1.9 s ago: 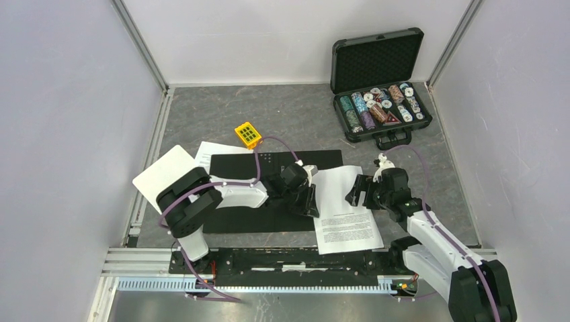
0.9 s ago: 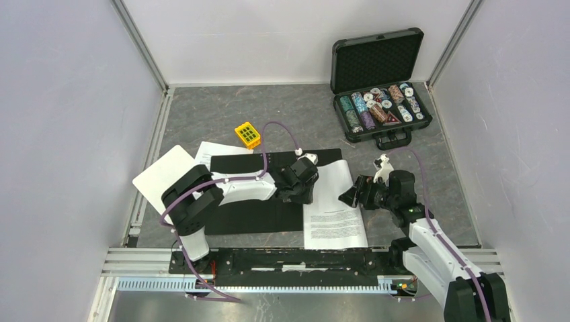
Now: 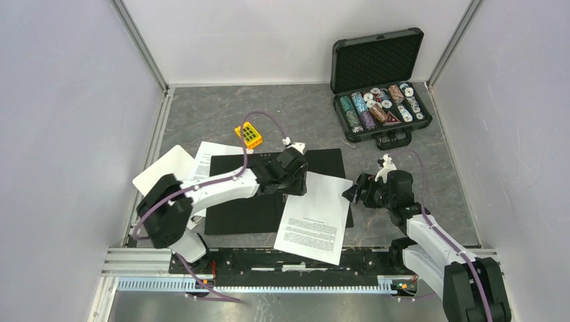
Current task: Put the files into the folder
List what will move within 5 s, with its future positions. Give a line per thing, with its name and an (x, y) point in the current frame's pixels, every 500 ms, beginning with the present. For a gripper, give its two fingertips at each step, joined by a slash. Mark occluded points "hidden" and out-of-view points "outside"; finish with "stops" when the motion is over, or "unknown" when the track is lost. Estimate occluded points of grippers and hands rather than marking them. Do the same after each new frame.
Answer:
white printed sheet: (314, 218) (314, 216) (313, 216) (313, 215) (313, 214) (316, 208) (319, 199) (317, 194) (316, 191) stops
robot's left gripper: (298, 189)/(306, 190) (285, 210)/(290, 211) (286, 210)/(291, 211) (286, 210)/(291, 211) (286, 211)/(292, 211) (272, 193)/(287, 192) (261, 189)/(276, 185) stops
robot's right gripper: (343, 194)/(358, 196) (337, 189)/(353, 192) (336, 186)/(350, 191) (333, 178)/(344, 181) (337, 185)/(341, 186) (341, 176)/(341, 176) (339, 169)/(339, 169) (337, 165)/(337, 165) (336, 162)/(336, 162) stops

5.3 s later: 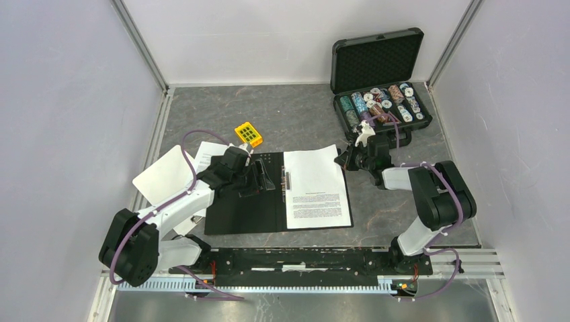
robot's left gripper: (259, 191)/(274, 186) (259, 191)/(274, 186) (259, 191)/(274, 187) (259, 191)/(274, 187) (258, 190)/(273, 187) (253, 191)/(266, 188) (254, 202)/(266, 198) stops
robot's right gripper: (336, 159)/(336, 159) (335, 159)/(335, 159) (335, 159)/(335, 159) (333, 157)/(339, 157) (334, 156)/(346, 156) (301, 155)/(316, 148) (278, 166)/(288, 158) (273, 168)/(283, 160) (272, 172)/(281, 164) (271, 173)/(279, 165) (274, 178)/(281, 169)

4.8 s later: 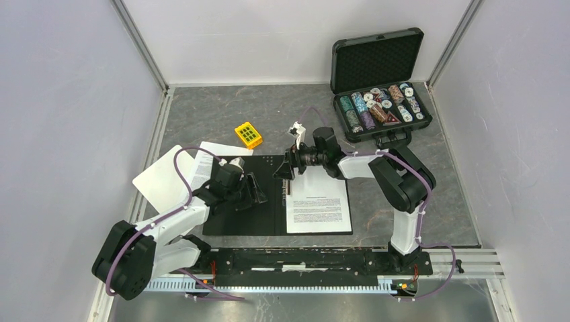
robot's right gripper: (274, 176)/(281, 167) (278, 188)/(284, 178) (283, 182)/(292, 178) (281, 185)/(290, 186) (280, 189)/(288, 190) (280, 190)/(287, 191) (280, 184)/(286, 184) (281, 184)/(287, 184) (283, 187)/(287, 187) (282, 189)/(286, 190) (284, 194)/(287, 194)

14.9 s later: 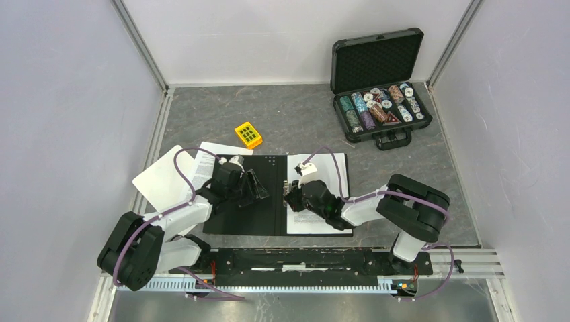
white printed sheet: (319, 194) (319, 194) (319, 194) (319, 194) (322, 194) (330, 194) (334, 197) stops
black folder with metal clip: (279, 196) (279, 196) (279, 196) (279, 196) (281, 195) (290, 192) (299, 187) (311, 187) (297, 191) stops
robot's left gripper: (257, 198)/(268, 193) (257, 198)/(268, 193) (239, 188)/(260, 180) (207, 195)/(225, 179) (208, 195)/(225, 180) (222, 186)/(235, 173) (241, 166)/(247, 154) (277, 156)/(283, 148) (321, 171)/(331, 165) (221, 155)/(238, 143) (225, 178)/(240, 165)
robot's right gripper: (286, 197)/(286, 197) (287, 198)/(287, 198) (295, 204)/(304, 199) (295, 211)/(311, 199) (304, 216)/(319, 203) (305, 217)/(320, 207) (307, 217)/(323, 206) (316, 178)/(338, 169) (350, 168)/(374, 162) (329, 187)/(351, 177) (323, 187)/(344, 176)

